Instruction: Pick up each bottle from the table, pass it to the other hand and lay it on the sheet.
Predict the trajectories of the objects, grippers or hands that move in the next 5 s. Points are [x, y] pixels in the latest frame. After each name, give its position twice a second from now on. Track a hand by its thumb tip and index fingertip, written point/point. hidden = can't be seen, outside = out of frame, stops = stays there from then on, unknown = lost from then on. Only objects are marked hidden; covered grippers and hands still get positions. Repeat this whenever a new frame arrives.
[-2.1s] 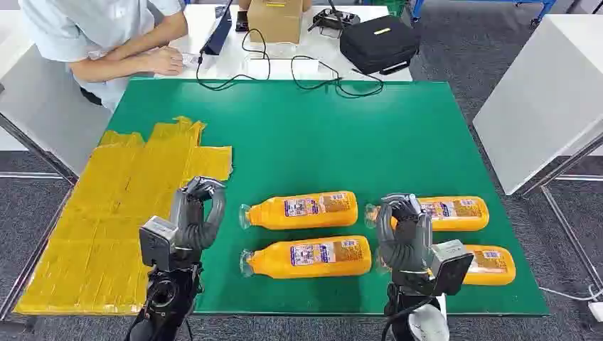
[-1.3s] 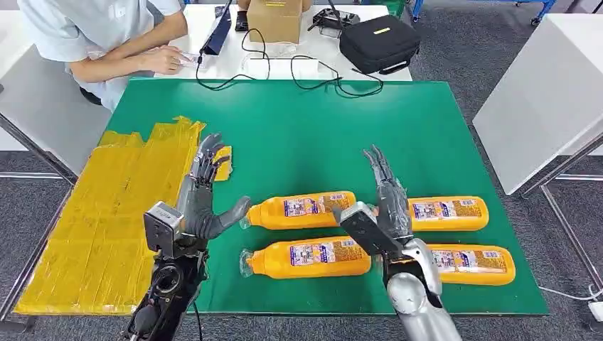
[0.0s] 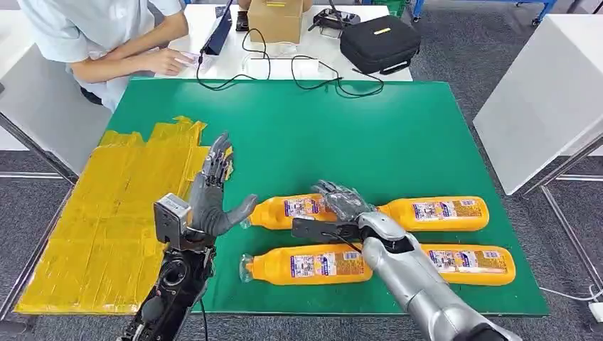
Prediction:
orange detergent bottle: [301, 211] [302, 207] [308, 190] [313, 172] [307, 158] [294, 146] [265, 154] [257, 150] [251, 147] [233, 143] [216, 139]
left robot hand: [254, 197]/[227, 134] [256, 195]/[227, 135] [257, 196]/[229, 136] [258, 197]/[230, 138] [268, 191]/[241, 132] [283, 179]/[258, 121] [288, 171]/[270, 107] [283, 165]/[267, 107] [275, 160]/[266, 122] [252, 158]/[250, 118] [229, 156]/[234, 115]
right robot hand: [314, 229]/[312, 187] [329, 224]/[332, 188] [333, 214]/[340, 178] [337, 203]/[348, 167] [326, 197]/[343, 161] [303, 195]/[328, 158] [281, 202]/[304, 158] [275, 202]/[297, 158] [274, 203]/[298, 157] [283, 205]/[313, 151] [292, 207]/[327, 146]

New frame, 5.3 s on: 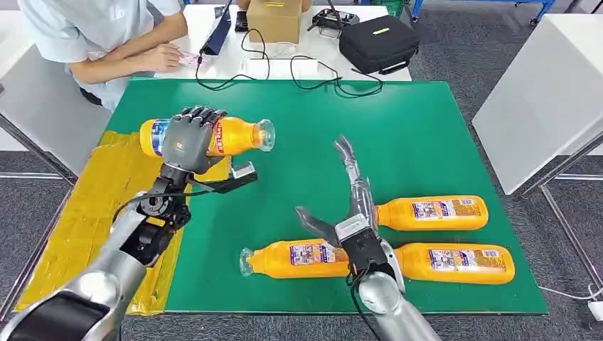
orange detergent bottle: [205, 137] [154, 140] [158, 156] [172, 173] [176, 182] stops
orange detergent bottle: [308, 259] [308, 259] [308, 259] [308, 259] [308, 259] [308, 259] [308, 259] [308, 259] [308, 259] [308, 259] [308, 240]
left robot hand: [215, 155]/[224, 113] [171, 153]/[176, 119] [170, 171]/[175, 138] [187, 188]/[190, 151] [193, 196]/[194, 157] [193, 186]/[195, 147] [196, 145]/[198, 102] [206, 160]/[192, 105] [214, 167]/[194, 110] [213, 169]/[193, 111] [213, 173]/[194, 114]
right robot hand: [298, 208]/[336, 142] [299, 206]/[338, 139] [298, 206]/[337, 138] [298, 207]/[333, 140] [297, 209]/[329, 143] [294, 228]/[309, 163] [306, 264]/[303, 206] [317, 278]/[309, 221] [325, 282]/[318, 231] [326, 282]/[320, 233] [324, 263]/[320, 222]

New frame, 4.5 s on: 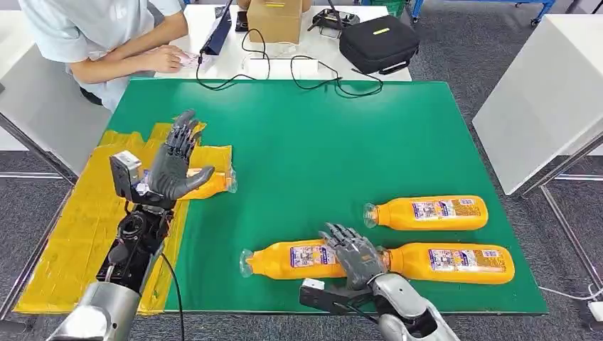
orange detergent bottle: [308, 259] [308, 240] [309, 230] [334, 177] [345, 150] [305, 141] [269, 150] [249, 155] [233, 150] [213, 135] [193, 121]
left robot hand: [213, 169]/[193, 111] [213, 173]/[194, 114] [214, 175]/[194, 116] [244, 186]/[231, 125] [275, 201]/[269, 132] [286, 189]/[276, 131] [282, 183]/[277, 122] [271, 178]/[270, 129] [253, 170]/[250, 133] [228, 158]/[222, 115] [203, 146]/[193, 96]
right robot hand: [326, 282]/[320, 233] [324, 263]/[320, 222] [327, 258]/[326, 214] [335, 218]/[356, 178] [335, 193]/[367, 157] [304, 187]/[331, 144] [276, 197]/[299, 152] [261, 203]/[283, 158] [261, 205]/[287, 158] [274, 210]/[306, 153] [287, 214]/[326, 148]

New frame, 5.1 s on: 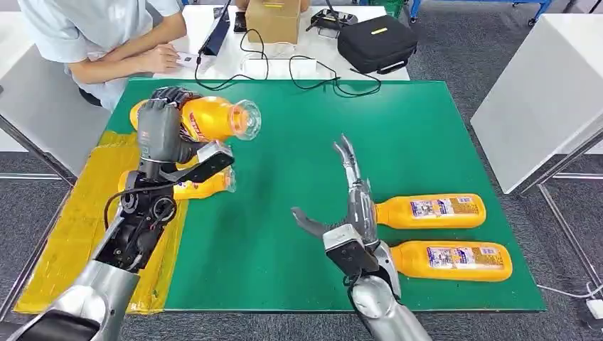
orange detergent bottle: [176, 185] [176, 185] [176, 185] [176, 185] [176, 185] [176, 185] [176, 185] [176, 185] [176, 173] [181, 100] [182, 77]
orange detergent bottle: [193, 119] [195, 112] [158, 109] [164, 129] [170, 148] [188, 144] [207, 139] [236, 100] [254, 78] [257, 76] [248, 88]
left robot hand: [203, 147]/[196, 93] [196, 138]/[213, 92] [171, 130]/[183, 91] [175, 149]/[183, 108] [179, 168]/[184, 125] [182, 171]/[189, 127] [185, 175]/[194, 128] [209, 160]/[203, 108] [209, 117]/[182, 72] [209, 113]/[183, 66] [225, 118]/[203, 72]
right robot hand: [293, 210]/[334, 143] [313, 199]/[357, 133] [333, 192]/[371, 124] [337, 194]/[375, 127] [341, 196]/[379, 129] [340, 197]/[375, 131] [338, 199]/[372, 133] [346, 203]/[370, 140] [399, 206]/[416, 151] [429, 207]/[434, 152] [443, 215]/[441, 168]
human hand on the left: [172, 48]/[180, 57] [174, 50]/[185, 58] [179, 45]/[194, 52] [177, 48]/[190, 57] [174, 51]/[187, 62] [145, 56]/[154, 67] [115, 61]/[122, 72] [125, 130]/[103, 149] [135, 151]/[122, 176] [170, 66]/[171, 89] [183, 91]/[188, 106]

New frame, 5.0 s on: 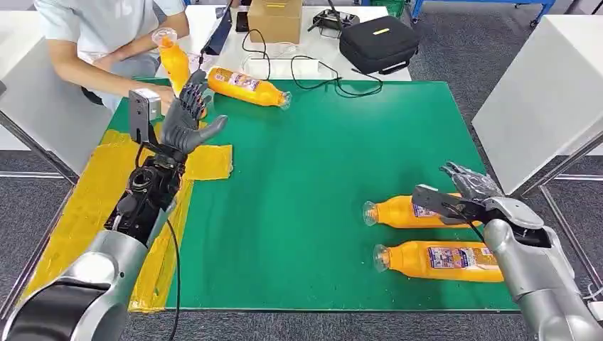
orange detergent bottle: [248, 88] [233, 77] [217, 67] [211, 59] [214, 58] [215, 58] [223, 66] [233, 76] [250, 102] [254, 108] [254, 108]
orange detergent bottle: [428, 212] [427, 212] [427, 211] [424, 207] [415, 177] [392, 157] [343, 154] [289, 154] [273, 156] [268, 159] [265, 159]
left robot hand: [225, 118]/[203, 72] [229, 124]/[207, 80] [232, 129]/[212, 88] [234, 137]/[215, 95] [241, 154]/[224, 105] [274, 172]/[266, 110] [288, 176]/[280, 119] [296, 177]/[285, 130] [296, 176]/[287, 132] [292, 174]/[287, 130] [289, 170]/[283, 126]
right robot hand: [443, 215]/[441, 168] [445, 222]/[445, 180] [446, 229]/[448, 192] [444, 229]/[448, 195] [430, 210]/[441, 171] [371, 190]/[408, 167] [322, 190]/[362, 165] [277, 197]/[313, 162] [262, 198]/[298, 165] [259, 201]/[295, 168] [256, 200]/[292, 167]
human hand on the left: [183, 91]/[188, 106] [190, 83]/[199, 97] [197, 75]/[209, 87] [201, 69]/[216, 80] [176, 50]/[184, 61] [163, 38]/[169, 49] [161, 36]/[168, 46] stops

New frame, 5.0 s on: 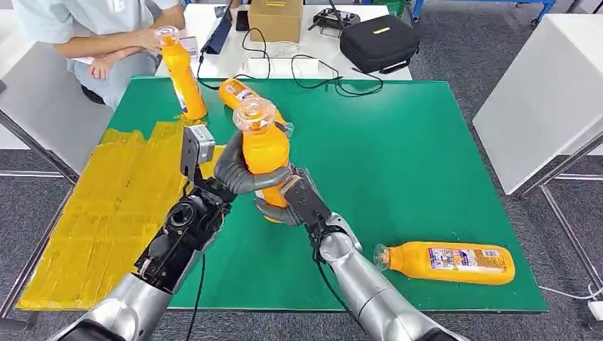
orange detergent bottle: [265, 159] [253, 148] [185, 128] [160, 144] [148, 166] [145, 173] [151, 168] [149, 175] [147, 181] stops
left robot hand: [289, 170]/[283, 126] [277, 154]/[267, 117] [212, 133]/[173, 94] [186, 160]/[191, 117] [175, 181]/[184, 147] [174, 194]/[178, 149] [196, 183]/[190, 134] [214, 152]/[197, 105] [217, 145]/[196, 96] [220, 147]/[200, 96] [221, 150]/[201, 99]
right robot hand: [256, 200]/[292, 167] [253, 208]/[277, 143] [314, 209]/[349, 142] [358, 222]/[406, 161] [368, 227]/[410, 163] [372, 229]/[407, 166] [379, 231]/[399, 168] [393, 243]/[402, 173] [433, 274]/[428, 218] [450, 287]/[436, 235] [456, 288]/[445, 238]
human hand on the left: [160, 34]/[169, 44] [160, 34]/[169, 44] [157, 38]/[164, 48] [157, 35]/[164, 45] [156, 33]/[163, 42] [157, 33]/[165, 42] [156, 31]/[165, 41] [156, 37]/[163, 46] [155, 41]/[162, 52] stops

